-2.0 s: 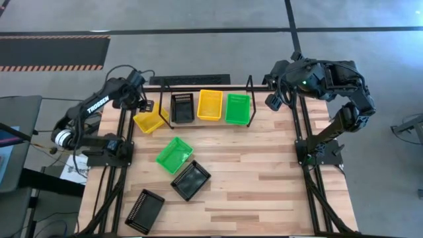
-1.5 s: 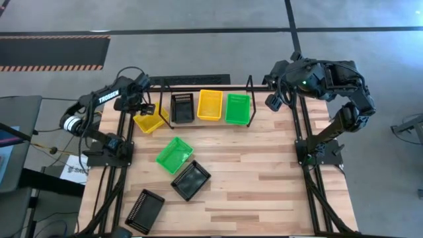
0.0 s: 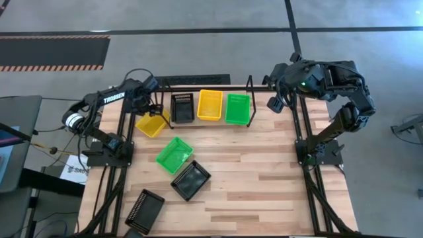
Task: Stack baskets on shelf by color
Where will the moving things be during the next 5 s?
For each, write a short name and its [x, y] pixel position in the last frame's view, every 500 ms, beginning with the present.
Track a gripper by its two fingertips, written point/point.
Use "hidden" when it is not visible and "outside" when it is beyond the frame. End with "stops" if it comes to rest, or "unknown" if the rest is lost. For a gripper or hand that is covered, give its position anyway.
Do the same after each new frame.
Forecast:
yellow plastic basket: [152, 122] [153, 122] [153, 123] [152, 122] [151, 120] [154, 103] [158, 82] [193, 87] [210, 94] [211, 100] [211, 102]
robot's left gripper: [144, 116]/[152, 116] [144, 115]/[151, 116] [144, 116]/[151, 117] [142, 127]/[143, 127] [144, 122]/[144, 122] [139, 106]/[139, 106] [148, 79]/[148, 79] [190, 87]/[190, 87] [205, 96]/[205, 96] [200, 101]/[200, 101] [201, 99]/[201, 99]
robot's right gripper: [266, 80]/[266, 80] [265, 84]/[265, 83] [263, 88]/[264, 88] [263, 91]/[263, 90] [263, 91]/[263, 90] [263, 91]/[263, 90] [261, 89]/[262, 89] [275, 72]/[275, 72] [309, 58]/[309, 58] [312, 57]/[312, 57] [312, 58]/[312, 57]

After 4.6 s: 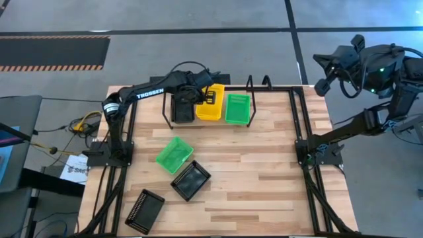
robot's left gripper: [199, 102]/[199, 102] [201, 99]/[201, 99] [203, 103]/[203, 103] [204, 105]/[204, 105] [200, 105]/[203, 105] [199, 95]/[204, 96] [196, 113]/[201, 116] [199, 132]/[204, 136] [190, 132]/[192, 133] [156, 140]/[158, 141] [156, 144]/[161, 146]
robot's right gripper: [312, 57]/[312, 57] [312, 58]/[312, 57] [312, 58]/[312, 58] [311, 59]/[311, 59] [311, 59]/[311, 59] [310, 60]/[310, 60] [310, 60]/[310, 60] [308, 60]/[308, 60] [306, 61]/[306, 61] [304, 62]/[305, 62] [297, 63]/[297, 63]

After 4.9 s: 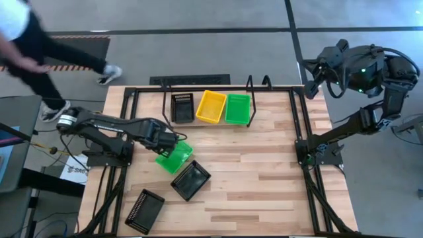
green plastic basket: [174, 155] [174, 155] [174, 156] [177, 159] [184, 145] [191, 133] [196, 128] [203, 118] [210, 107] [211, 84] [215, 72]
robot's left gripper: [153, 143]/[157, 145] [160, 145]/[168, 149] [165, 151]/[172, 154] [170, 157]/[171, 157] [176, 142]/[176, 142] [184, 130]/[184, 130] [191, 123]/[191, 123] [199, 117]/[199, 117] [205, 104]/[205, 104] [202, 78]/[202, 78] [210, 62]/[210, 62]
robot's right gripper: [300, 63]/[300, 63] [291, 65]/[291, 65] [296, 64]/[296, 64] [297, 64]/[297, 63] [296, 65]/[296, 65] [296, 65]/[296, 65] [296, 65]/[296, 65] [296, 65]/[296, 65] [294, 68]/[294, 68] [261, 93]/[261, 93] [244, 92]/[244, 92]

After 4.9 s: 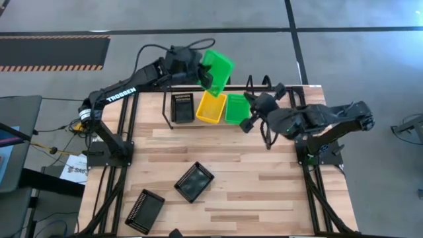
green plastic basket: [215, 73] [214, 69] [213, 63] [215, 54] [225, 62] [229, 63] [226, 64] [227, 64] [229, 64] [233, 66] [232, 68]
robot's left gripper: [209, 66]/[209, 66] [211, 60]/[211, 60] [204, 54]/[204, 54] [207, 47]/[207, 47] [218, 54]/[218, 54] [220, 56]/[220, 56] [217, 57]/[217, 57] [218, 56]/[218, 56] [221, 55]/[221, 55] [223, 59]/[223, 59] [223, 60]/[223, 60]
robot's right gripper: [244, 93]/[244, 93] [237, 90]/[238, 90] [242, 89]/[242, 88] [250, 84]/[258, 79] [231, 71]/[237, 66] [229, 69]/[238, 62] [229, 67]/[238, 60] [244, 74]/[253, 68] [232, 73]/[241, 66] [234, 69]/[242, 63] [251, 73]/[260, 67]

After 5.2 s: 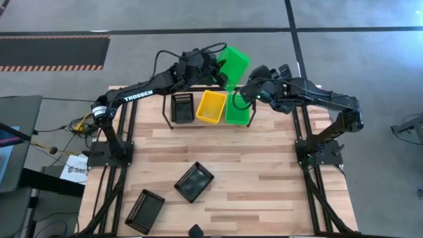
green plastic basket: [231, 69] [230, 57] [227, 56] [224, 56] [225, 58] [225, 59] [226, 60] [225, 62] stops
robot's left gripper: [224, 60]/[224, 60] [221, 48]/[221, 48] [218, 46]/[218, 46] [216, 48]/[216, 48] [216, 48]/[216, 48] [217, 48]/[217, 48] [218, 49]/[218, 49] [215, 53]/[215, 53] [216, 57]/[216, 57] [204, 49]/[208, 52] [205, 56]/[210, 59]
robot's right gripper: [253, 74]/[263, 69] [244, 74]/[254, 69] [241, 61]/[251, 57] [233, 62]/[242, 57] [228, 65]/[237, 59] [234, 61]/[243, 55] [236, 63]/[247, 57] [237, 59]/[246, 53] [240, 59]/[240, 59] [234, 57]/[234, 57] [233, 60]/[233, 60]

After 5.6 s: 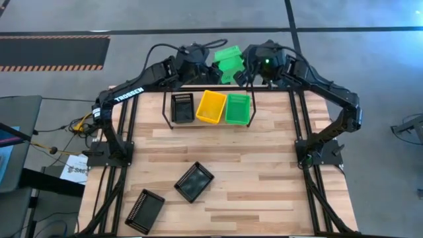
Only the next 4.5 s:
green plastic basket: [229, 65] [240, 70] [241, 94] [229, 105] [235, 107] [239, 108] stops
robot's left gripper: [205, 54]/[216, 60] [204, 75]/[213, 85] [175, 89]/[183, 101] [174, 91]/[179, 103] [174, 91]/[180, 102] [176, 91]/[182, 103] [178, 91]/[184, 103] stops
robot's right gripper: [241, 55]/[241, 55] [249, 57]/[249, 57] [251, 82]/[251, 82] [237, 96]/[237, 96] [243, 93]/[243, 93] [249, 96]/[249, 96] [248, 98]/[248, 98] [246, 100]/[246, 100] [250, 101]/[250, 101] [250, 103]/[250, 103]

